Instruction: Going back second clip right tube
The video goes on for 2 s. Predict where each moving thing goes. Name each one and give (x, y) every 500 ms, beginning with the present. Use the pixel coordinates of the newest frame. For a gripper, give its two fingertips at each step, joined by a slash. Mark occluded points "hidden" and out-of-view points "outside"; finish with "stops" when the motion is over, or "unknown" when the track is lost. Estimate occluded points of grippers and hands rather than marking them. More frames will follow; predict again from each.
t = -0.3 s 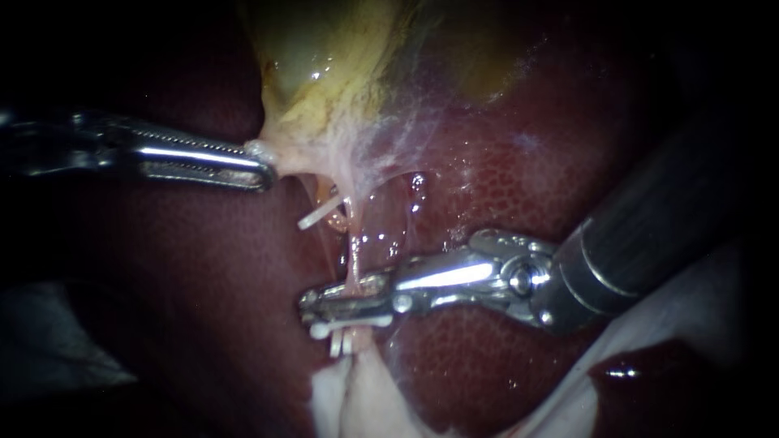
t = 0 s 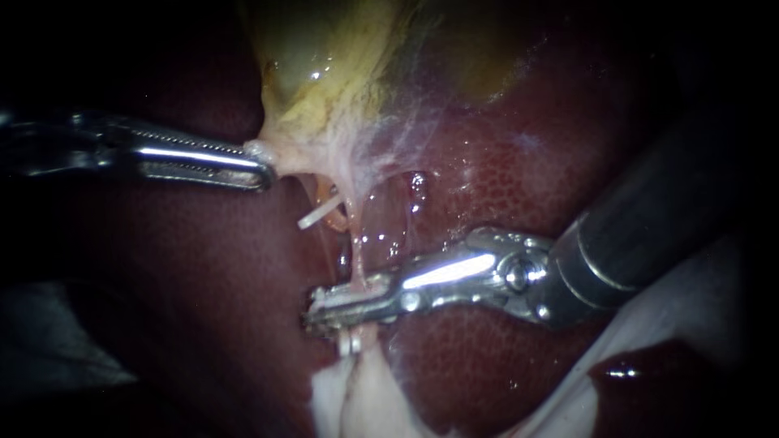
right gripper: (313, 296)/(307, 322) (348, 260)/(342, 295) (384, 236)/(374, 282) (429, 220)/(418, 283) (464, 201)/(458, 279)

